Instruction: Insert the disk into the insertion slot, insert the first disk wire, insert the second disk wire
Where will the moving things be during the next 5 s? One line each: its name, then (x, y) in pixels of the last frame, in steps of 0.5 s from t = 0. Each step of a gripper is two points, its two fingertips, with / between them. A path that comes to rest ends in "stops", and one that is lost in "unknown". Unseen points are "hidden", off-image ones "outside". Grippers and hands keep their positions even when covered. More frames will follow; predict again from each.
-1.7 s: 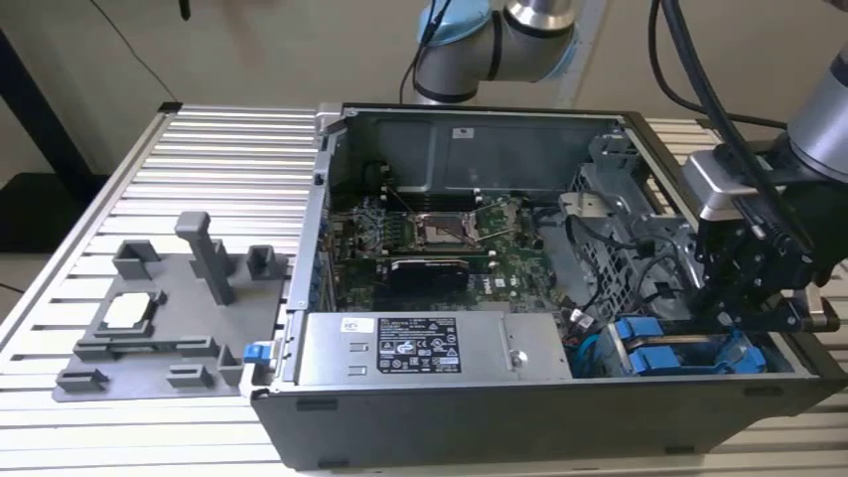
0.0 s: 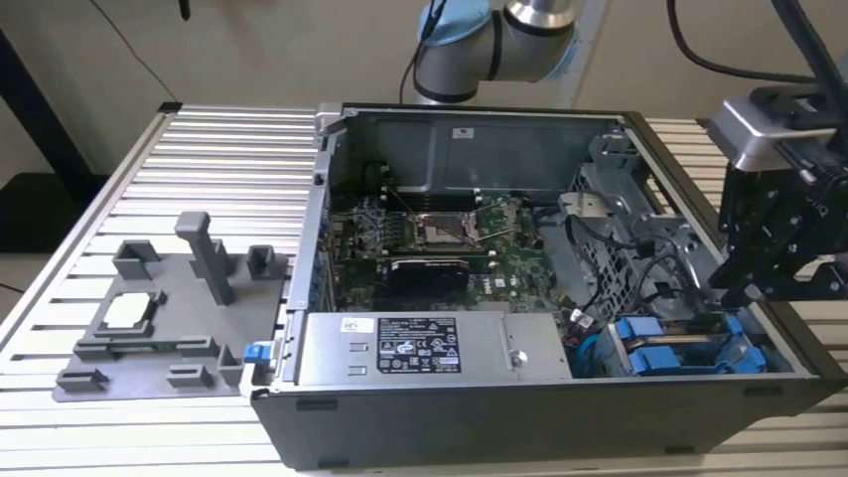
gripper: (724, 284)/(735, 300) (733, 273)/(745, 290) (738, 269)/(750, 286) (738, 268)/(750, 284) (728, 256)/(740, 271) (717, 241)/(728, 255) (708, 229)/(718, 243) (702, 228)/(712, 242) (690, 228)/(699, 242) (674, 229)/(683, 243) (658, 229)/(667, 243)

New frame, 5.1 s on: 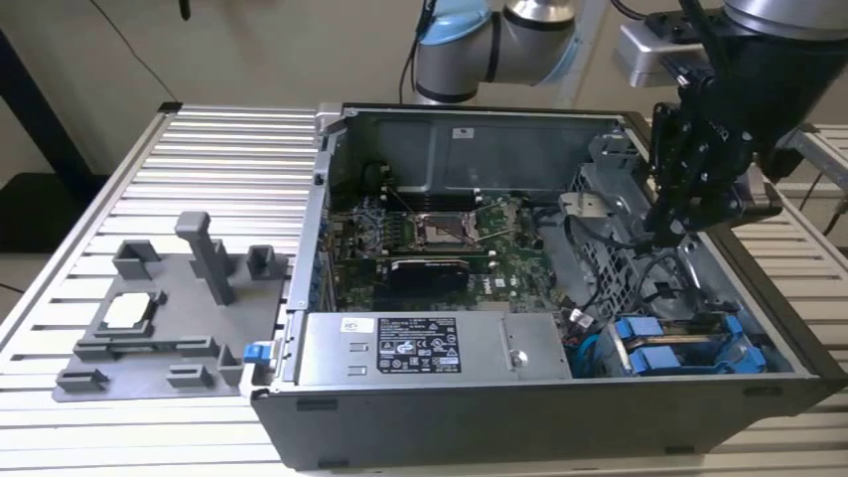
gripper: (656, 229)/(664, 243) (647, 230)/(655, 244) (651, 234)/(660, 248) (651, 240)/(661, 253) (646, 237)/(656, 250) (645, 233)/(655, 246) (643, 229)/(653, 243) stops

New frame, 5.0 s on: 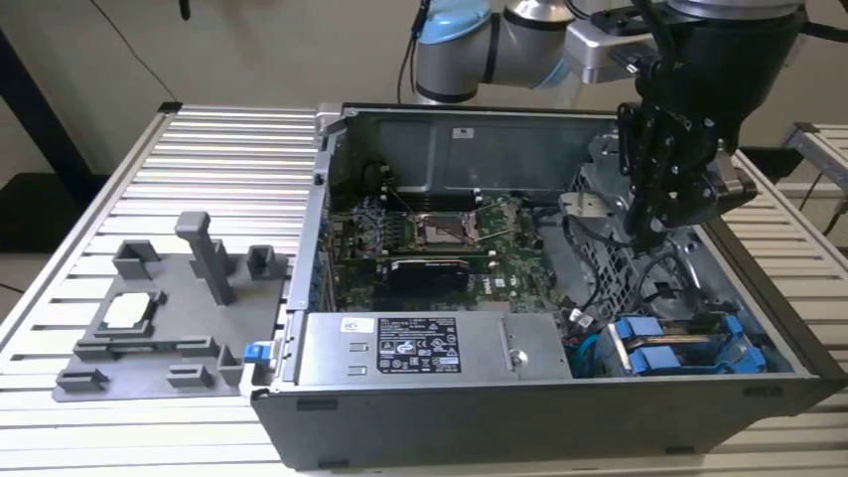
black disk cable: (598, 240) (598, 240) (598, 240) (598, 240) (598, 240) (598, 240) (601, 242) (606, 245) (613, 249) stops
gripper: (637, 232)/(648, 245) (636, 237)/(646, 250) (634, 240)/(644, 253) (632, 242)/(642, 255) (635, 247)/(638, 252) (635, 248)/(639, 253) (637, 252)/(641, 257) (645, 262)/(649, 267) (656, 272)/(660, 277) (667, 283)/(671, 288) (672, 287)/(676, 293)

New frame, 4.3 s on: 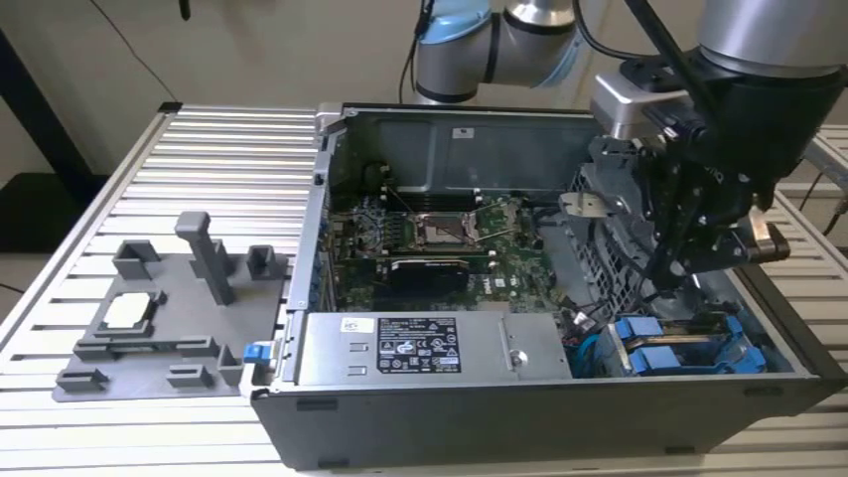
gripper: (663, 278)/(667, 283) (672, 286)/(676, 292) (670, 284)/(674, 290) (662, 271)/(666, 276) (658, 263)/(661, 268) (653, 261)/(656, 266) (650, 261)/(653, 267) (654, 261)/(657, 267) (661, 259)/(664, 265) (668, 264)/(671, 270) (676, 271)/(679, 277)

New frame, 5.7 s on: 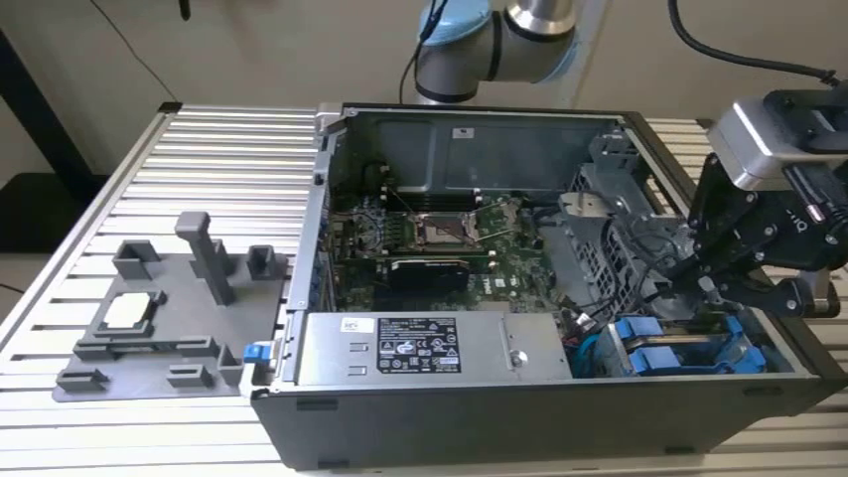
gripper: (682, 280)/(685, 286) (682, 283)/(685, 289) (682, 283)/(685, 289) (682, 283)/(685, 289) (684, 285)/(687, 292) (687, 290)/(690, 296) (689, 295)/(692, 302) (689, 300)/(692, 306) stops

